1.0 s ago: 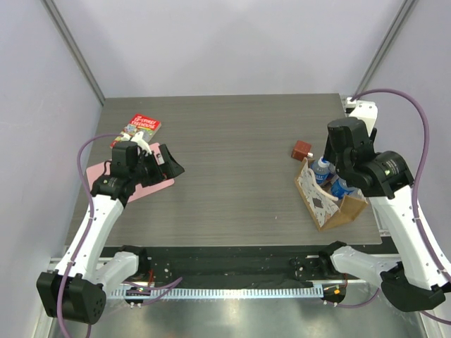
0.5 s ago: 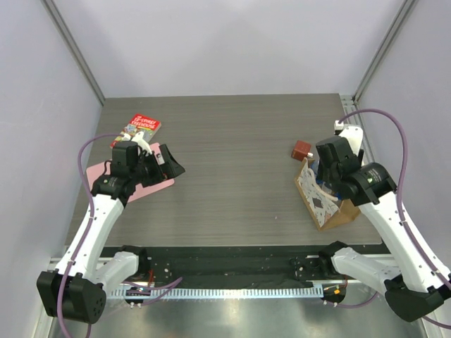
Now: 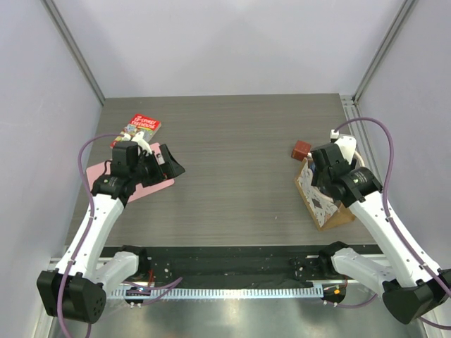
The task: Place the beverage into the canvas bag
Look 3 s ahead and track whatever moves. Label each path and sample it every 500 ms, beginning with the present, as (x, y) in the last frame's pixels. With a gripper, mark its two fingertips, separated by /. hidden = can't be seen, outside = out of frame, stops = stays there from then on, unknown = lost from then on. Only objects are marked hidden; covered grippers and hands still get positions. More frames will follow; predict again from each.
robot's left gripper: (163, 176)/(184, 169) (163, 176)/(184, 169) (164, 176)/(184, 169) (164, 176)/(184, 169) (164, 176)/(184, 169) (164, 176)/(184, 169) (167, 136)/(187, 132)
robot's right gripper: (322, 179)/(339, 182) (323, 181)/(339, 188) (325, 185)/(339, 193) (325, 184)/(339, 193) (326, 183)/(342, 193) (323, 154)/(346, 167) (284, 129)/(311, 135)

